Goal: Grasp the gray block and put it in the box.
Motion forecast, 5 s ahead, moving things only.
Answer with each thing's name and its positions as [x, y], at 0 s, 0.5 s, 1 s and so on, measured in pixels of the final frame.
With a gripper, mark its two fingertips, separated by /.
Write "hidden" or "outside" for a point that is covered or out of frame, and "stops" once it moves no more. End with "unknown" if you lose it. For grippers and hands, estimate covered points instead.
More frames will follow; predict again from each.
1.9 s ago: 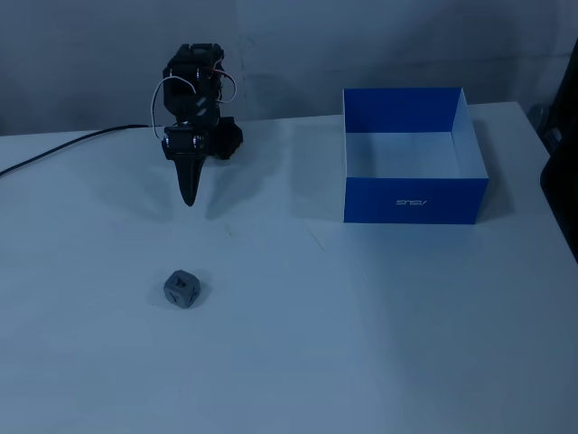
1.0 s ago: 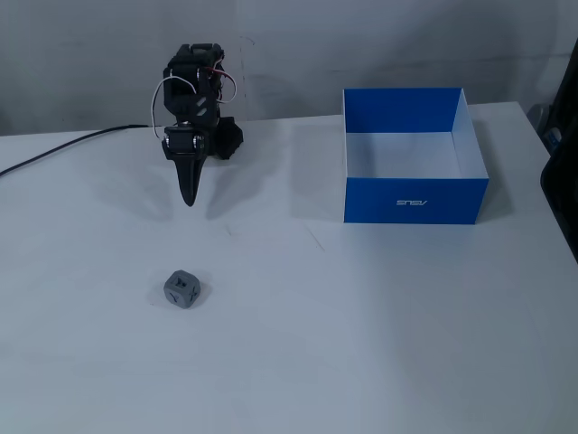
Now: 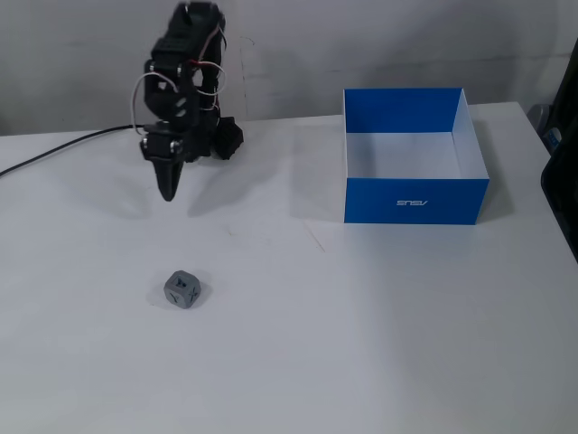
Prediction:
black robot gripper: [168, 199]/[169, 201] [155, 209]/[157, 212] [141, 231]/[143, 234] [146, 243]/[151, 249] [155, 251]/[164, 261] [164, 259]/[178, 273] [162, 260]/[175, 273] [162, 259]/[173, 271] [164, 259]/[176, 271] [167, 260]/[180, 273] [169, 263]/[185, 278]

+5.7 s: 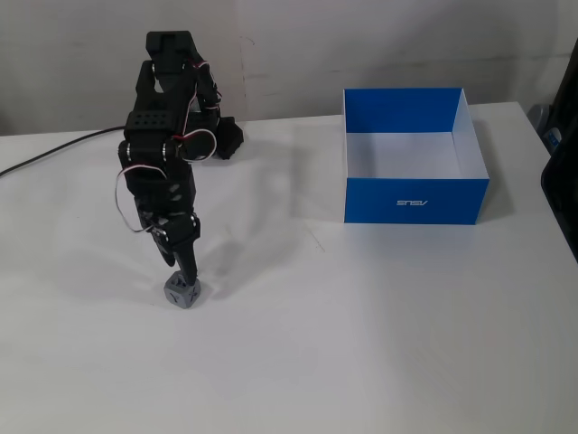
gray block: [182, 289] [182, 289] [182, 289] [179, 289] [176, 287] [173, 283] [178, 273] [198, 250] [249, 221] [314, 162] [360, 111]
black robot gripper: [172, 266]/[191, 285] [172, 268]/[193, 288] [173, 271]/[195, 291] [172, 274]/[193, 294] [169, 275]/[189, 296] [169, 271]/[189, 293] [174, 263]/[194, 283] [193, 239]/[214, 260] [242, 208]/[267, 228] [301, 152]/[334, 164] [345, 109]/[378, 108]

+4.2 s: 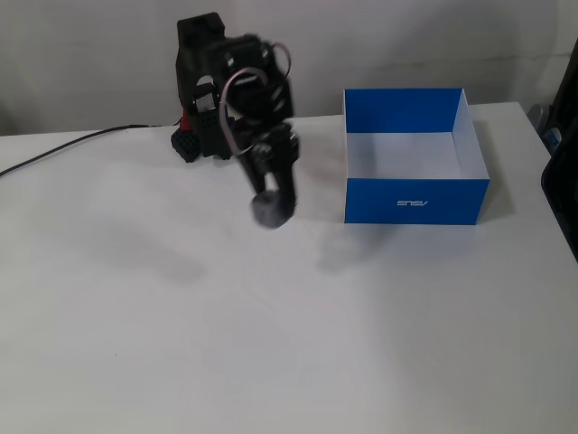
gray block: [270, 209] [344, 131] [370, 97] [379, 114] [360, 134] [355, 137] stops
black robot gripper: [261, 196]/[288, 215] [328, 122]/[364, 130] [356, 100]/[388, 93] [364, 98]/[402, 86] [362, 99]/[389, 90] [305, 130]/[315, 127] [217, 173]/[221, 174] [196, 192]/[198, 194] [192, 204]/[194, 207] [194, 204]/[196, 207] [197, 204]/[199, 206]

